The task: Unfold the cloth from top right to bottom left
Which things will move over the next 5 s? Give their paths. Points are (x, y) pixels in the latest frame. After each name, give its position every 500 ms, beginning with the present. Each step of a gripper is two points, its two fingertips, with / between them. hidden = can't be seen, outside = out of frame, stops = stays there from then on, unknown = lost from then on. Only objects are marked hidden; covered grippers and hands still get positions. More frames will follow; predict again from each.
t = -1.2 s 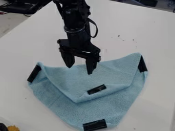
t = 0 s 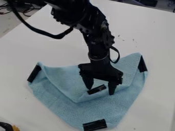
light blue cloth with black taped corners: (89, 90) (90, 90) (91, 90) (91, 90) (91, 90) (91, 90) (91, 90) (91, 90) (91, 90) (92, 90) (93, 91)
black robot gripper: (89, 89)/(111, 95) (93, 90)/(108, 94) (96, 91)/(104, 93) (98, 82)/(103, 83) (99, 65)/(103, 66) (97, 81)/(107, 84) (96, 86)/(114, 90) (96, 88)/(114, 92) (98, 89)/(110, 91) (102, 90)/(107, 91) (102, 91)/(107, 91)

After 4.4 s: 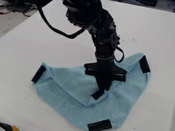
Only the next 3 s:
light blue cloth with black taped corners: (92, 90) (93, 91) (93, 92) (93, 91) (94, 88) (93, 80) (92, 75)
black robot gripper: (102, 90)/(107, 91) (102, 90)/(107, 91) (102, 91)/(106, 91) (100, 79)/(105, 80) (98, 59)/(102, 60) (92, 49)/(95, 51) (88, 44)/(91, 45)

